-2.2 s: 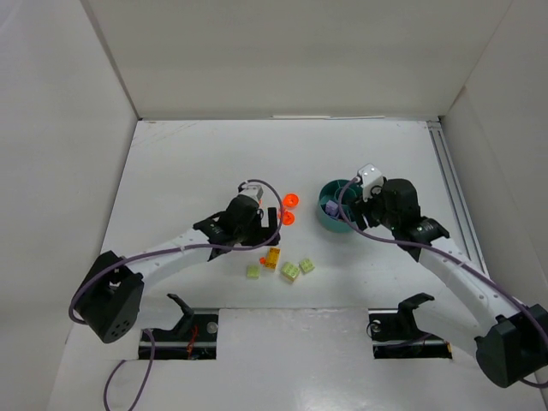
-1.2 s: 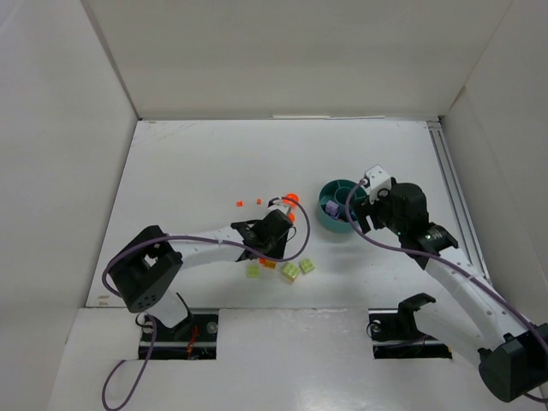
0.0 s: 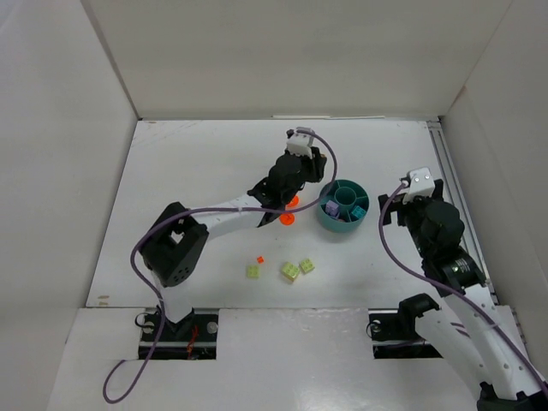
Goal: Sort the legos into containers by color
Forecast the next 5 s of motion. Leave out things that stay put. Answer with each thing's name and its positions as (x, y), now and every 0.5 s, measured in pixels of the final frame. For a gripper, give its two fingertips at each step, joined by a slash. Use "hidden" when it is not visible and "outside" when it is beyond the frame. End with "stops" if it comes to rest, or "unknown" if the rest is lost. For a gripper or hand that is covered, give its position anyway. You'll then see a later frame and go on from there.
yellow lego brick: (322, 158) (337, 167) (338, 172) hidden hidden (326, 198) (326, 198) (326, 198) (326, 198) (326, 198) hidden
lime green lego brick: (290, 271) (290, 271) (290, 271) (290, 271) (290, 271) (290, 271) (290, 271) hidden hidden (294, 232) (283, 229)
yellow lego brick: (289, 275) (289, 275) (289, 275) (289, 275) (289, 275) (289, 275) hidden hidden hidden (294, 238) (281, 237)
robot's left gripper: (316, 155)/(323, 157) (336, 166)/(343, 169) (335, 171)/(342, 174) (331, 174)/(341, 178) (318, 169)/(342, 179) (265, 175)/(294, 172) (232, 224)/(258, 216) (229, 228)/(255, 219) (228, 229)/(254, 220) (240, 228)/(265, 228) (268, 229)/(280, 255)
robot's right gripper: (384, 196)/(417, 187) (386, 196)/(419, 188) (388, 196)/(422, 188) (388, 196)/(422, 188) (376, 200)/(406, 186) (312, 246)/(326, 218) (293, 283)/(301, 256) (284, 278)/(292, 255) (286, 278)/(292, 262) (290, 244)/(294, 236) (282, 238)/(281, 229)

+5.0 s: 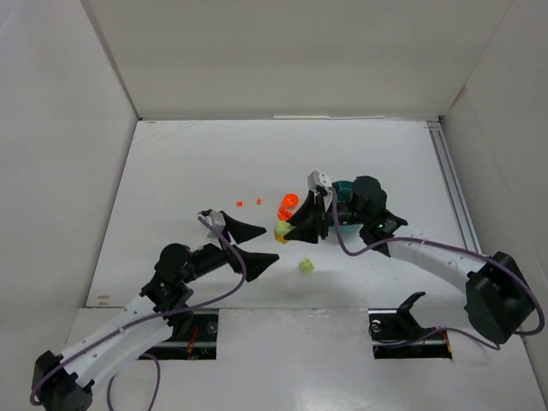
lime green lego brick: (283, 228) (280, 235) (279, 238) (299, 212) (353, 184) (404, 177) hidden hidden hidden (399, 186) (382, 181)
yellow lego brick: (281, 236) (277, 245) (276, 246) (274, 237) (297, 188) hidden hidden hidden hidden (330, 198) (330, 198)
robot's left gripper: (265, 229)/(278, 253) (274, 232)/(283, 257) (277, 240)/(279, 247) (273, 232)/(277, 239) (295, 185)/(301, 188) (322, 173)/(329, 175) (336, 179)/(343, 182) (333, 183)/(340, 186) (329, 179)/(344, 185) (317, 167)/(345, 177) (260, 178)/(288, 180)
robot's right gripper: (283, 236)/(283, 226) (282, 244)/(279, 234) (280, 246)/(277, 236) (300, 220)/(298, 211) (351, 191)/(355, 184) (400, 183)/(411, 179) (414, 193)/(425, 191) (413, 195)/(425, 192) (412, 195)/(423, 192) (390, 191)/(400, 187) (361, 183)/(368, 178)

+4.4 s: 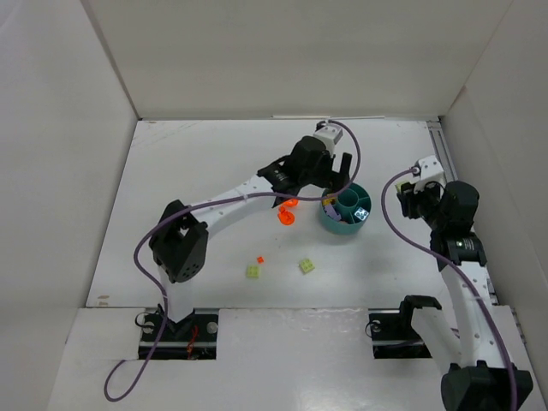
lime green lego brick: (402, 187) (385, 182) (367, 177) hidden hidden hidden hidden hidden hidden hidden hidden
robot's left gripper: (321, 168)/(348, 178) (264, 174)/(293, 177) (251, 186)/(279, 184) (251, 188)/(279, 186) (251, 193)/(279, 191) (234, 231)/(261, 223) (226, 241)/(252, 230) (225, 241)/(251, 230) (225, 241)/(251, 230) (227, 237)/(254, 228) (230, 236)/(257, 228)
robot's right gripper: (398, 192)/(408, 188) (364, 186)/(371, 181) (356, 182)/(363, 176) (352, 185)/(361, 179) (355, 178)/(372, 167) (306, 235)/(321, 208) (300, 265)/(315, 242) (305, 262)/(310, 254) (301, 248)/(306, 240) (348, 185)/(356, 180) (355, 183)/(362, 179)

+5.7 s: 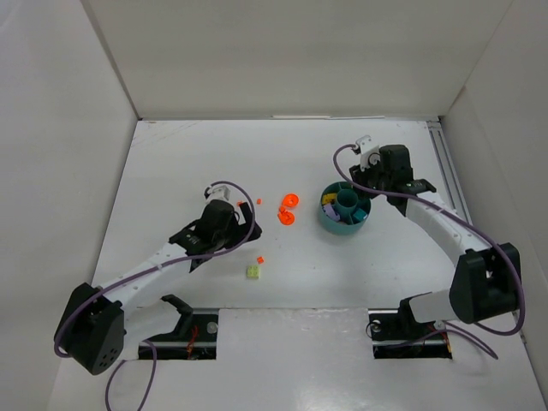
robot's left gripper: (234, 237)/(260, 230) (233, 247)/(259, 239) (244, 264)/(265, 261) (253, 269)/(263, 269) (263, 261)/(271, 261) (328, 166)/(337, 168) (359, 170)/(366, 174) (360, 173)/(367, 177) (356, 181)/(363, 185) (354, 181)/(365, 187) (343, 158)/(371, 171)
robot's right gripper: (353, 188)/(363, 182) (355, 188)/(367, 181) (365, 187)/(384, 178) (371, 191)/(389, 182) (377, 193)/(399, 184) (422, 194)/(459, 198) (421, 198)/(458, 202) (418, 199)/(454, 202) (416, 200)/(452, 202) (414, 199)/(450, 201) (410, 199)/(445, 198)

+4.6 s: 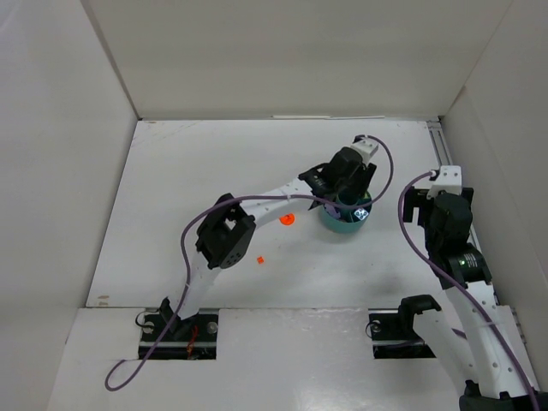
round orange lego piece: hidden hidden (290, 200) (290, 200) (290, 200) (290, 200) (290, 200) (290, 200) (294, 190) (324, 185) hidden
robot's left gripper: (354, 178)/(367, 185) (330, 158)/(358, 171) (234, 215)/(262, 210) (221, 232)/(247, 221) (226, 233)/(251, 225) (227, 233)/(253, 225) (227, 234)/(253, 225) (227, 234)/(253, 226) (227, 234)/(253, 226) (228, 235)/(254, 227) (233, 229)/(260, 221)
robot's right gripper: (414, 199)/(450, 201) (403, 198)/(438, 194) (330, 196)/(356, 177) (282, 193)/(299, 178) (291, 192)/(300, 180) (290, 197)/(295, 188) (292, 199)/(297, 192) (291, 197)/(291, 195) (292, 188)/(292, 188) (330, 172)/(330, 172) (351, 188)/(351, 188)

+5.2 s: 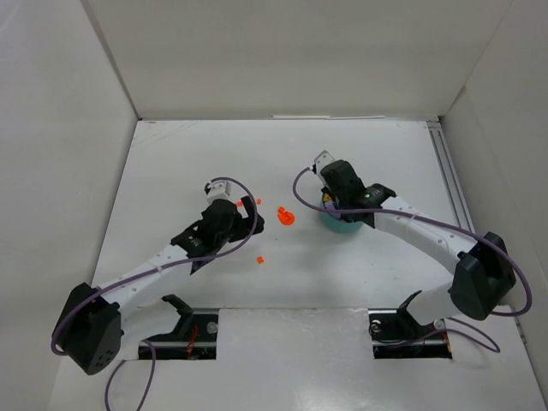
robot's left gripper: (236, 227)/(262, 220) (245, 218)/(273, 213) (267, 207)/(291, 206) (273, 211)/(296, 210) (275, 212)/(291, 211) (281, 215)/(287, 215) (282, 215)/(285, 215) (278, 209)/(288, 209) (280, 209)/(284, 209) (280, 207)/(285, 207) (322, 185)/(327, 186)
robot's right gripper: (350, 192)/(352, 190) (351, 192)/(360, 184) (374, 195)/(386, 188) (383, 198)/(397, 191) (382, 199)/(396, 192) (383, 197)/(397, 191) (383, 197)/(397, 191) (383, 197)/(397, 191) (383, 197)/(397, 191) (385, 197)/(399, 191) (412, 199)/(434, 198)

